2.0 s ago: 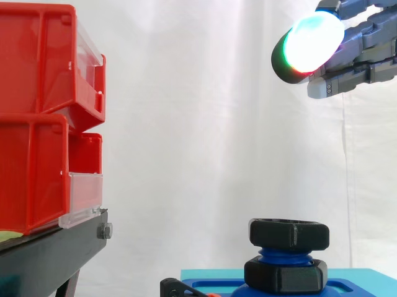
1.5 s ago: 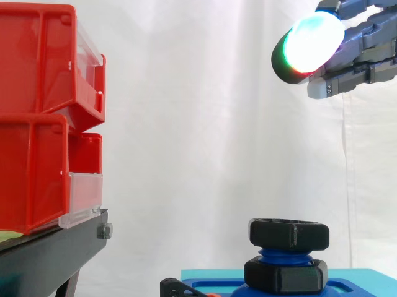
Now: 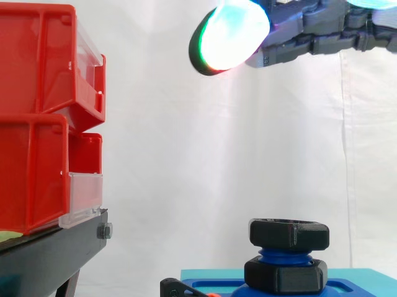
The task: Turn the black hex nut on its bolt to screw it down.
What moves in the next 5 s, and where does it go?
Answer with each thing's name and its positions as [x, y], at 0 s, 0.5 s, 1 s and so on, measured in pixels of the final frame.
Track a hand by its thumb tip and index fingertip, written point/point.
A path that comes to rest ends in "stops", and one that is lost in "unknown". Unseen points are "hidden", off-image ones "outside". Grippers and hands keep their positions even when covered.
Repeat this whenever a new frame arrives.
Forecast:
five-fingered robot hand: [349, 0]/[212, 66] [276, 67]/[141, 141] [271, 126]/[155, 194] [270, 167]/[172, 227] [274, 178]/[196, 232] [284, 190]/[223, 241] [290, 198]/[238, 247] [291, 202]/[244, 248] [280, 181]/[238, 231] [279, 175]/[239, 218] [270, 134]/[198, 182]

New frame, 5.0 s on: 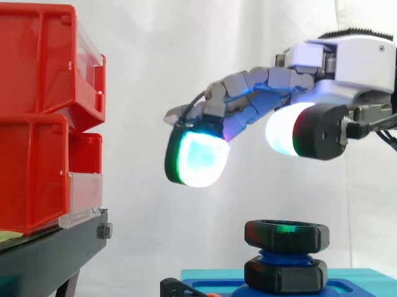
five-fingered robot hand: [270, 134]/[198, 182] [295, 138]/[186, 207] [295, 160]/[203, 221] [295, 182]/[221, 235] [294, 193]/[233, 241] [288, 164]/[226, 217] [283, 135]/[220, 192] [297, 151]/[221, 216] [311, 167]/[223, 239] [323, 181]/[243, 260] [318, 182]/[260, 252]

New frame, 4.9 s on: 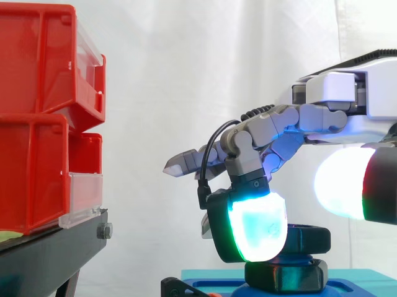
black hex nut: [288, 239] [287, 235] [283, 225] [283, 230] [286, 238] [287, 241] stops
five-fingered robot hand: [320, 183]/[262, 254] [308, 181]/[254, 245] [304, 175]/[247, 232] [302, 171]/[247, 231] [295, 160]/[246, 221] [291, 156]/[234, 215] [299, 147]/[207, 208] [307, 185]/[187, 245] [304, 197]/[203, 262] [301, 196]/[232, 261] [290, 186]/[230, 244]

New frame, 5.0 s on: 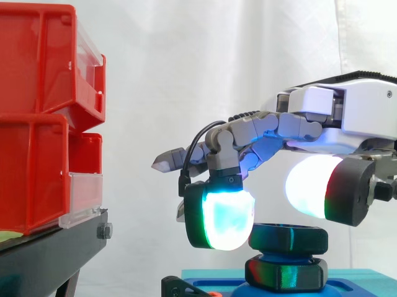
five-fingered robot hand: [290, 186]/[230, 244] [287, 178]/[234, 230] [282, 132]/[212, 190] [290, 106]/[184, 175] [315, 150]/[181, 233] [317, 171]/[224, 259] [311, 174]/[235, 255] [304, 176]/[235, 245] [298, 175]/[236, 234] [302, 156]/[219, 216] [314, 144]/[193, 214]

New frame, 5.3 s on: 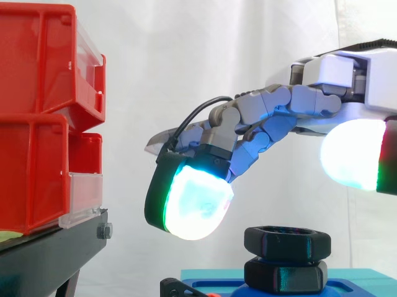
five-fingered robot hand: [326, 153]/[189, 234] [320, 160]/[204, 236] [314, 167]/[219, 239] [308, 174]/[234, 241] [302, 168]/[246, 229] [307, 151]/[237, 212] [318, 135]/[210, 204] [332, 158]/[201, 233] [340, 176]/[215, 250] [335, 193]/[237, 263] [322, 190]/[244, 253]

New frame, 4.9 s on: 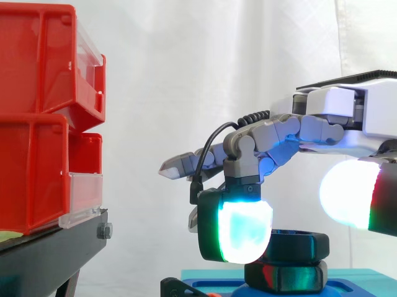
five-fingered robot hand: [325, 193]/[246, 257] [308, 178]/[237, 237] [300, 178]/[234, 232] [301, 181]/[238, 230] [308, 177]/[218, 223] [321, 168]/[200, 221] [334, 198]/[210, 258] [324, 197]/[219, 255] [315, 196]/[228, 252] [309, 194]/[231, 248] [306, 192]/[231, 245]

